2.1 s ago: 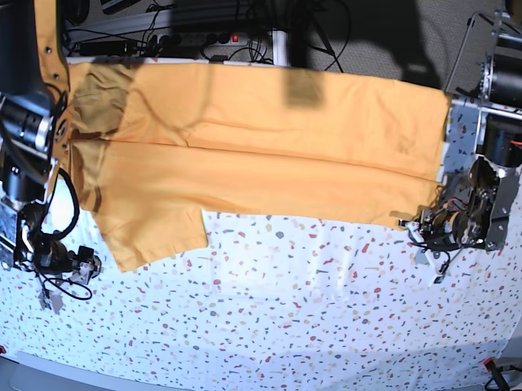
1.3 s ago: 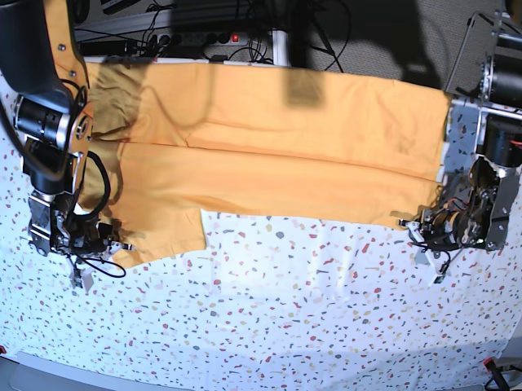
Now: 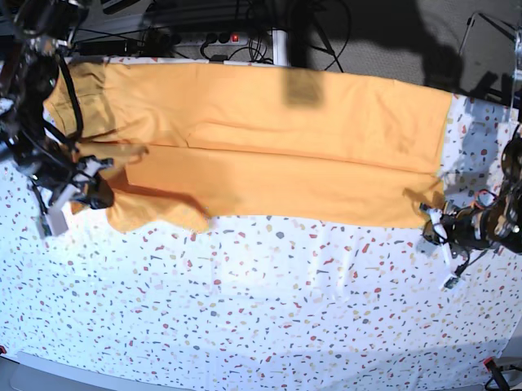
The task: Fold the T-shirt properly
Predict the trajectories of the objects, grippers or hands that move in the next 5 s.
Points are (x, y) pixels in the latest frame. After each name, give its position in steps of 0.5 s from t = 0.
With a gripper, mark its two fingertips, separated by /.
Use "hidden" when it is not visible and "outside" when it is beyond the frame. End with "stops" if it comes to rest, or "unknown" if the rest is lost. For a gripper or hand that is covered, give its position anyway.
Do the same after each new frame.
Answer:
orange T-shirt: (247, 146) (249, 135) stops
robot's left gripper: (427, 231)/(425, 231) (435, 211)/(433, 210) (437, 172)/(435, 171) (440, 162)/(439, 161) (437, 181)/(435, 180) (453, 189)/(452, 187) (439, 201)/(437, 200) (445, 184)/(443, 183) (450, 178)/(448, 177) (451, 176)/(450, 175) (463, 178)/(441, 163)
robot's right gripper: (113, 211)/(112, 212) (61, 156)/(61, 156) (64, 131)/(63, 132) (83, 103)/(82, 103) (78, 122)/(77, 122) (59, 160)/(58, 160) (55, 161)/(54, 161) (81, 160)/(80, 160) (82, 156)/(81, 156) (81, 154)/(80, 154) (88, 155)/(66, 154)

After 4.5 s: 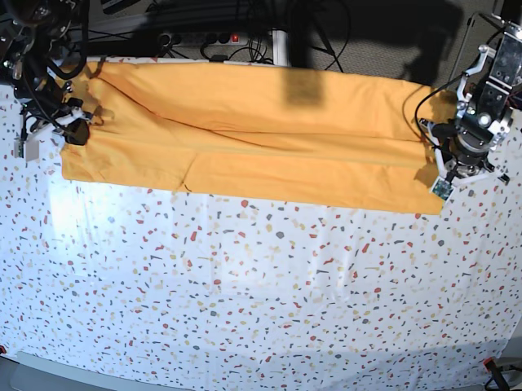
orange T-shirt: (252, 136) (252, 136) (252, 136) (252, 136) (251, 133) (251, 132) (243, 133) (222, 132) (207, 132) (199, 133) (197, 133)
robot's left gripper: (451, 176)/(450, 175) (463, 178)/(441, 163) (448, 192)/(424, 180) (460, 171)/(443, 167) (422, 149)/(407, 147) (429, 147)/(427, 147) (398, 161)/(397, 160) (338, 161)/(336, 159) (293, 165)/(291, 163) (238, 152)/(236, 151) (232, 153)/(230, 152)
robot's right gripper: (81, 154)/(80, 154) (88, 155)/(66, 154) (90, 171)/(67, 173) (92, 150)/(69, 155) (111, 107)/(85, 116) (111, 107)/(85, 117) (114, 114)/(89, 124) (118, 117)/(90, 131) (130, 140)/(100, 161) (130, 146)/(101, 168) (131, 146)/(101, 168)

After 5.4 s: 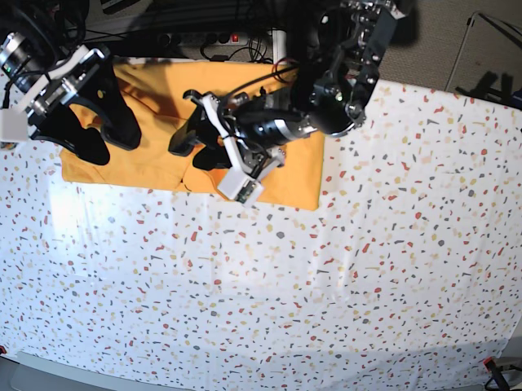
orange T-shirt: (196, 132) (196, 132) (196, 132) (196, 132) (196, 132) (197, 148) (205, 177) (213, 203) (213, 203) (216, 202) (220, 202)
robot's left gripper: (195, 161)/(175, 147) (280, 209)/(259, 194) (287, 143)/(267, 129) (250, 172)/(229, 153) (268, 144)/(251, 128) (273, 156)/(257, 139) (288, 207)/(273, 192) (300, 216)/(284, 202) stops
robot's right gripper: (130, 146)/(101, 168) (131, 145)/(102, 167) (132, 144)/(102, 166) (131, 146)/(101, 168) (129, 170)/(99, 181) (152, 175)/(130, 176) (154, 230)/(133, 228) (107, 242)/(89, 238) (93, 193)/(77, 187) (108, 190)/(97, 182) (101, 204)/(100, 204)

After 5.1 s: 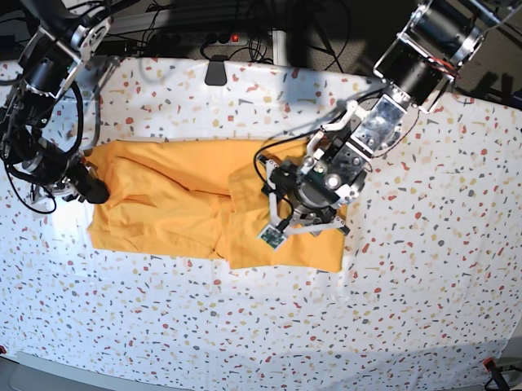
orange T-shirt: (220, 202) (236, 208) (267, 209) (283, 208) (284, 207) (284, 206) (285, 206) (298, 205) (318, 201) (315, 191) (313, 188)
robot's left gripper: (294, 218)/(277, 203) (343, 260)/(323, 246) (393, 200)/(375, 188) (399, 195)/(381, 183) (409, 195)/(391, 183) (423, 228)/(403, 219) (303, 225)/(279, 212) (329, 178)/(310, 166) (369, 198)/(353, 185) (367, 216)/(351, 202) (390, 241)/(369, 231)
robot's right gripper: (100, 211)/(99, 210) (138, 246)/(138, 245) (233, 256)/(232, 256) (314, 252)/(313, 252) (360, 238)/(352, 243) (293, 339)/(282, 343) (242, 282)/(233, 284) (259, 246)/(250, 251) (254, 201)/(248, 205) (281, 140)/(275, 146) (242, 205)/(234, 211)

